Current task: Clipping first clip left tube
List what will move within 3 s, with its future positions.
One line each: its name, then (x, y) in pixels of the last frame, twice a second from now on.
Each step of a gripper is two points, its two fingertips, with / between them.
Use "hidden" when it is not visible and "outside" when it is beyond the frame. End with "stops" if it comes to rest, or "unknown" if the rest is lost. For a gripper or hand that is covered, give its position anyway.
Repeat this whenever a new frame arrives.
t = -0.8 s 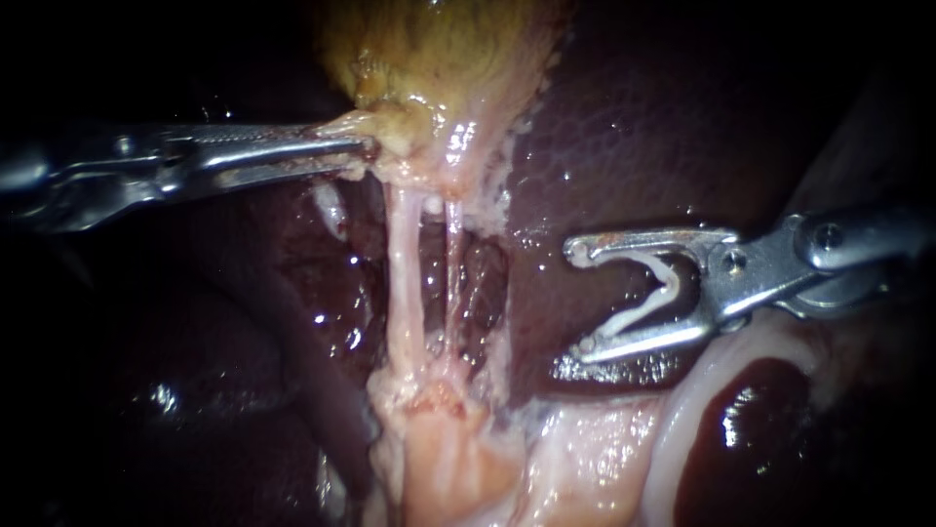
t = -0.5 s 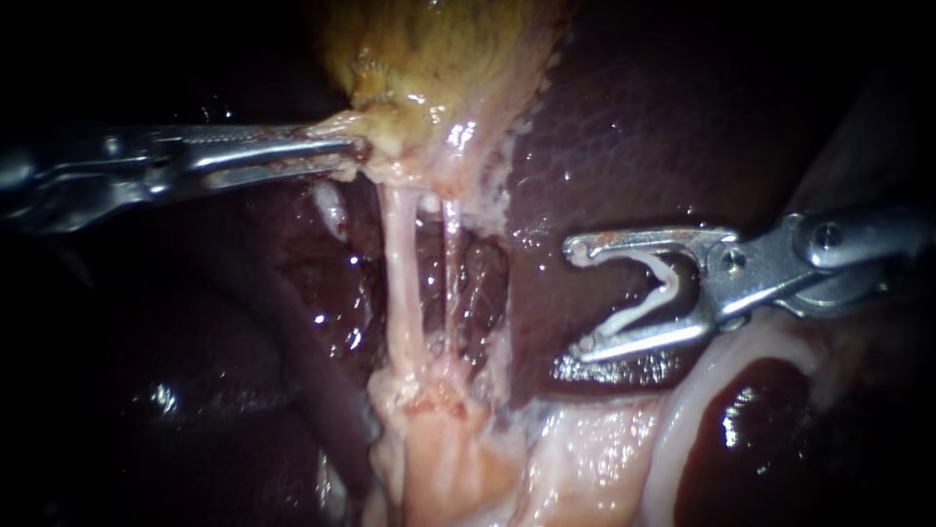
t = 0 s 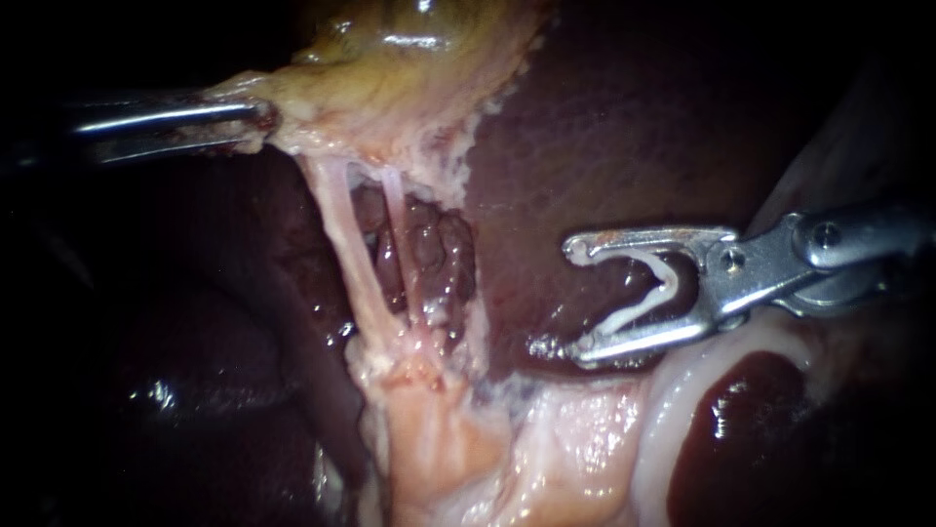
white surgical clip: (641, 293) (546, 318) (472, 328) (424, 324) (384, 348) (366, 393) (357, 398)
left gripper: (273, 110)/(266, 132) (273, 114)/(266, 135) (274, 119)/(267, 139) (276, 123)/(270, 143) (278, 127)/(271, 147) stops
right gripper: (569, 249)/(573, 354) (479, 274)/(475, 381) (413, 287)/(399, 390) (372, 286)/(355, 379) (329, 310)/(318, 403) (307, 356)/(300, 448) (298, 370)/(291, 444)

